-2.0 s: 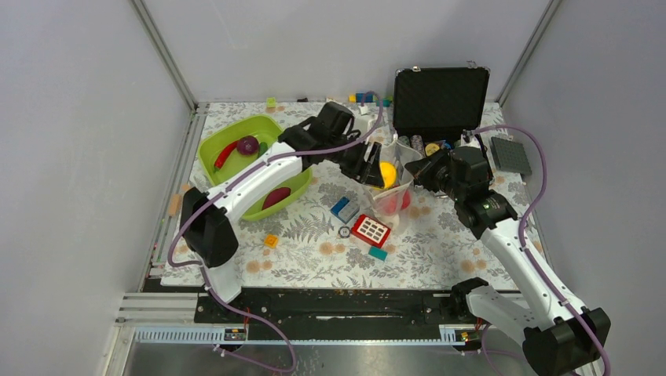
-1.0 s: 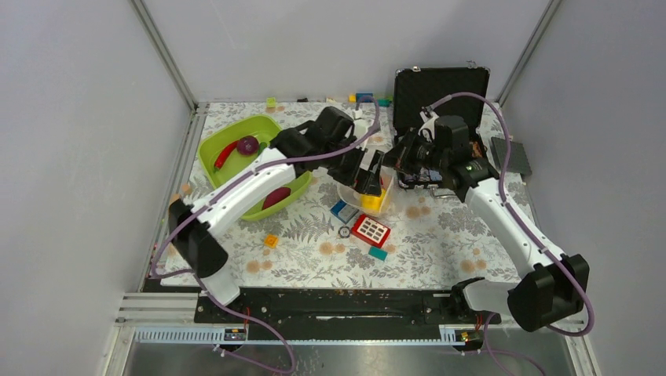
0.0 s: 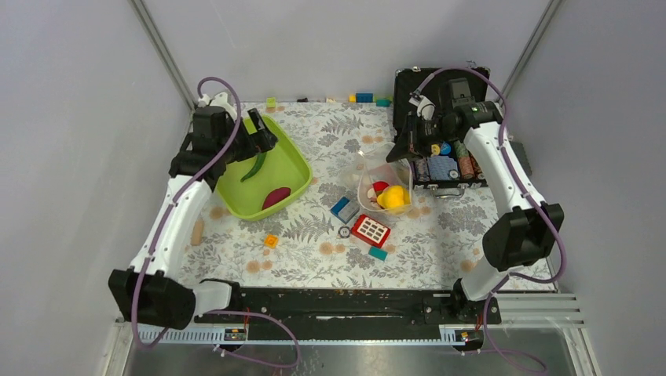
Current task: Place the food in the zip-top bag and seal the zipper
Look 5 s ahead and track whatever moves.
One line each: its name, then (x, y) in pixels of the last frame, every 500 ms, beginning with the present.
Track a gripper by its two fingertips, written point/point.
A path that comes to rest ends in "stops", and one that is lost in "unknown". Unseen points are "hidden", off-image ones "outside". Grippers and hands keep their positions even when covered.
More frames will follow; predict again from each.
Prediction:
clear zip-top bag: (384, 180) (386, 180) (383, 179) (382, 180) (382, 183) (380, 184) (374, 178) (374, 178) (373, 181) (365, 187) (362, 195)
yellow pear: (393, 197) (395, 195) (391, 195) (390, 198) (390, 201) (387, 201) (380, 195) (378, 195) (377, 197) (365, 200) (363, 203)
green cucumber: (257, 159) (257, 159) (257, 159) (260, 162) (264, 157) (301, 134) (346, 153) (357, 178) (361, 191) (363, 181) (364, 184)
purple onion: hidden hidden hidden (233, 169) (246, 172) (252, 172) hidden hidden hidden hidden hidden
white garlic: (371, 194) (373, 192) (371, 190) (370, 191) (370, 192) (370, 191) (364, 184) hidden hidden (386, 216) (386, 221)
robot's left gripper: (248, 148)/(276, 138) (239, 162)/(263, 157) (246, 170)/(265, 166) (256, 173)/(261, 172) (265, 173)/(267, 173) (300, 151)/(303, 151) (344, 170)/(345, 171) (356, 190)/(357, 189) (359, 200)/(361, 198) (367, 184)/(369, 182) (351, 177)/(373, 162)
robot's right gripper: (387, 159)/(387, 159) (386, 160)/(386, 160) (385, 160)/(385, 160) (386, 162)/(387, 162) (389, 165)/(389, 165) (389, 165)/(390, 165) (386, 159)/(387, 159) (384, 158)/(384, 159) (381, 160)/(381, 160) (372, 166)/(372, 166) (369, 165)/(369, 165)

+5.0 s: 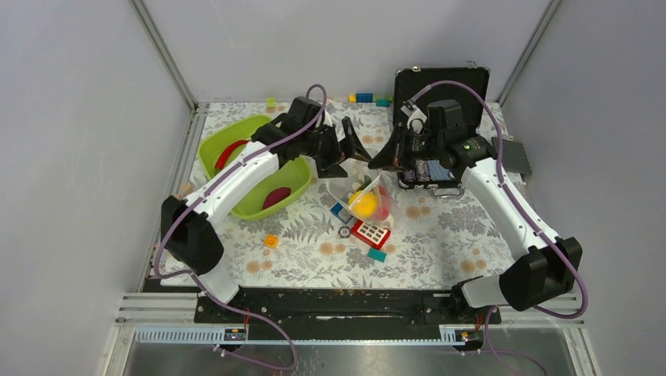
yellow pear: (363, 204) (367, 206) (369, 208) (369, 208) (370, 208) (371, 208) (374, 210) stops
purple onion: hidden hidden (252, 171) (252, 171) (252, 171) (266, 164) (328, 148) (361, 183) (353, 201) stops
robot's left gripper: (348, 175)/(372, 160) (291, 147)/(315, 132) (238, 169)/(262, 151) (235, 176)/(256, 159) (247, 180)/(265, 168) (250, 173)/(268, 163) (331, 157)/(345, 169) (355, 180)/(366, 194) (352, 178)/(368, 197) (302, 143)/(328, 153) (244, 134)/(272, 143)
robot's right gripper: (369, 165)/(369, 165) (371, 167)/(372, 167) (376, 170)/(376, 170) (378, 170)/(379, 171) (379, 170)/(380, 170) (380, 170)/(381, 170) (380, 172)/(381, 173) stops

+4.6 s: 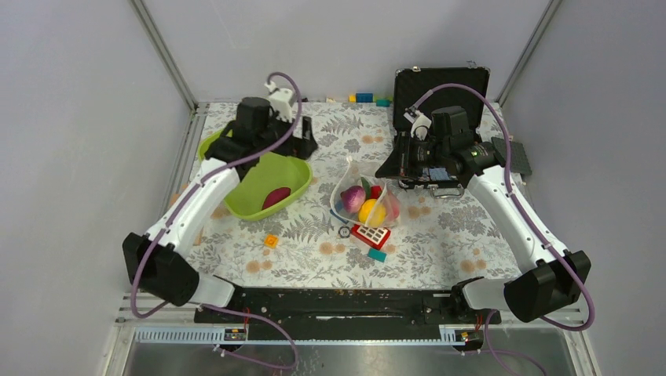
clear zip-top bag: (366, 196) (369, 196) (365, 199) (349, 213) (351, 215) (351, 215) (352, 216) (353, 217) (355, 215) (361, 211) (372, 200)
yellow pear: (371, 213) (374, 214) (372, 218) (352, 231) (324, 235) (291, 239) (287, 240) stops
purple onion: (353, 197) (356, 197) (356, 200) (338, 221) (303, 262) (276, 276) stops
pink peach: (388, 209) (391, 209) (389, 209) (376, 210) (368, 209) (368, 209) hidden hidden (371, 208) (375, 208) (385, 209)
white garlic: (392, 221) (394, 221) (394, 219) (394, 215) (391, 215) (391, 215) hidden hidden (397, 214) (392, 216) (368, 222)
robot's left gripper: (291, 138)/(318, 146) (240, 138)/(268, 147) (211, 148)/(238, 156) (216, 158)/(241, 164) (218, 157)/(243, 163) (222, 157)/(247, 161) (226, 135)/(253, 129) (253, 184)/(279, 169) (243, 234)/(268, 216) (266, 245)/(294, 237) (274, 230)/(305, 230)
robot's right gripper: (376, 174)/(377, 174) (381, 176)/(382, 176) (386, 172)/(387, 172) (388, 161)/(389, 161) (369, 175)/(374, 174) (318, 209)/(332, 198) (323, 220)/(337, 207) (341, 226)/(354, 213) (324, 236)/(337, 216) (345, 213)/(345, 213) (386, 184)/(386, 184)

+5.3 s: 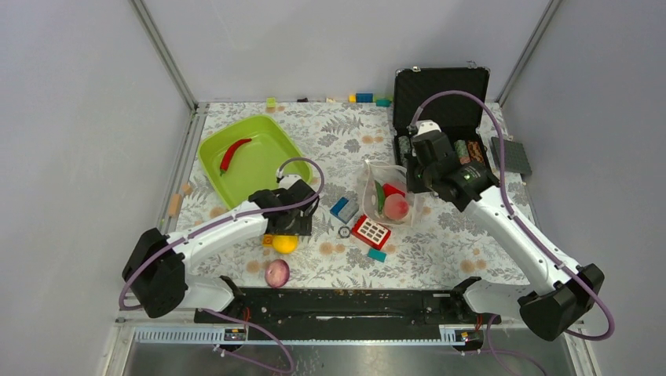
clear zip-top bag: (389, 195) (357, 202) (325, 209) (337, 209) (357, 211) (366, 216) stops
yellow pear: (284, 241) (279, 236) (274, 232) (287, 206) (321, 182) (359, 195) (358, 232) stops
green cucumber: (380, 197) (345, 205) (310, 212) (330, 212) (355, 211) (363, 212) stops
purple onion: (277, 272) (277, 272) (277, 272) (277, 272) (277, 272) (277, 272) (278, 272) (280, 272) (282, 271) (309, 213) (357, 203)
red tomato: (393, 193) (351, 206) (308, 218) (322, 220) (345, 220) (354, 221) stops
pink peach: (395, 207) (361, 219) (327, 231) (340, 231) (362, 230) (373, 231) stops
white garlic: hidden hidden hidden hidden (355, 250) (370, 251) stops
red and white window block: (370, 232) (370, 232) (370, 232) (372, 233) (377, 234) (384, 234) stops
teal block: (377, 254) (377, 254) (377, 254) (377, 254) (382, 255) (392, 257) stops
robot's left gripper: (273, 229)/(301, 229) (286, 233)/(294, 233) (268, 223)/(277, 221) (255, 208)/(264, 205) (315, 155)/(324, 155) (363, 177)/(371, 181) (306, 190)/(339, 199) (250, 270)/(283, 262) (268, 279)/(294, 270) (296, 230)/(316, 226) (358, 172)/(384, 177)
robot's right gripper: (408, 180)/(408, 180) (389, 173)/(389, 173) (337, 197)/(337, 197) (363, 195)/(363, 195) (381, 186)/(381, 186) (380, 185)/(380, 185) (383, 183)/(383, 183) stops

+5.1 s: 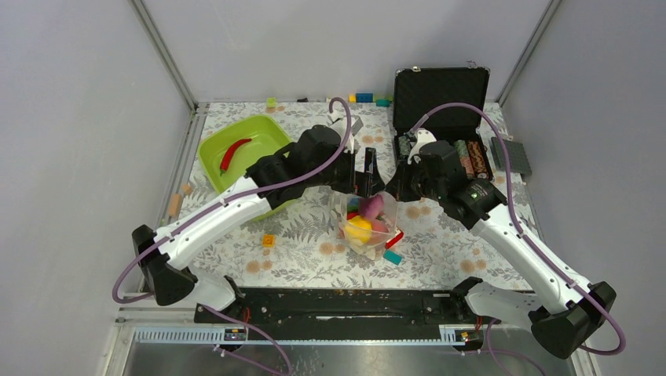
clear zip-top bag: (367, 213) (367, 212) (370, 212) (372, 211) (376, 210) (379, 209) stops
yellow pear: (357, 230) (353, 230) (354, 230) (358, 229) (363, 227) (368, 225) stops
green cucumber: (366, 213) (369, 214) (372, 214) (375, 213) (379, 210) stops
purple onion: (371, 207) (358, 206) (358, 206) (354, 206) (358, 205) stops
red chili pepper: (233, 153) hidden (233, 153) (233, 153) (237, 153) (244, 152) (265, 138) (333, 126) (392, 176) (390, 196) (389, 207)
red tomato: (355, 221) (360, 221) (364, 221) (367, 220) (370, 218) (372, 215) stops
pink peach: (376, 232) (375, 232) (377, 232) (381, 231) (386, 227) (391, 223) stops
white garlic: (369, 251) (369, 252) (371, 252) (373, 251) (379, 249) (386, 245) stops
red and white window block: (384, 234) (384, 234) (385, 234) (386, 233) (392, 229) (398, 224) stops
teal block: (392, 257) (392, 257) (392, 257) (395, 257) (401, 257) (407, 257) stops
robot's left gripper: (355, 178)/(384, 186) (286, 137)/(317, 132) (233, 155)/(260, 149) (222, 151)/(249, 148) (224, 161)/(249, 157) (239, 162)/(242, 162) (255, 140)/(260, 139) (334, 139)/(337, 142) (398, 179)/(400, 184) (390, 181)/(397, 202) (341, 161)/(363, 183)
robot's right gripper: (387, 187)/(387, 187) (388, 186)/(388, 186) (392, 186)/(392, 186) (398, 184)/(398, 184) stops

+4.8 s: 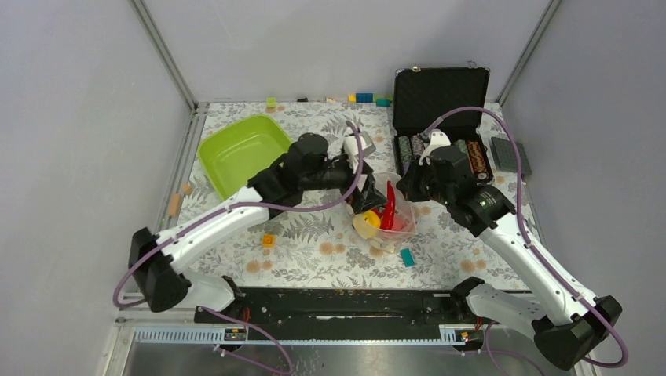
green plastic tray: (255, 167) (255, 167) (255, 167) (269, 178) (276, 181) (278, 182) (278, 182) (278, 182) (279, 183) (276, 184) (271, 181)
dark red sweet potato: hidden (276, 197) hidden (308, 209) (308, 209) (308, 209) (308, 209) (308, 209) (313, 208) (319, 190) (311, 167)
robot's left gripper: (373, 171)/(387, 198) (264, 164)/(292, 159) (258, 204)/(285, 192) (320, 201)/(341, 196) (316, 139)/(341, 135) (296, 142)/(313, 163) (319, 127)/(319, 155) (320, 147)/(316, 167) (317, 154)/(317, 160) (293, 145)/(294, 150) (252, 138)/(260, 145)
robot's right gripper: (398, 184)/(398, 184) (404, 184)/(404, 184) (408, 189)/(408, 189) (409, 190)/(409, 190) (411, 189)/(411, 189) (411, 189)/(411, 189) (410, 194)/(410, 194) (411, 194)/(411, 194) (412, 192)/(412, 192) stops

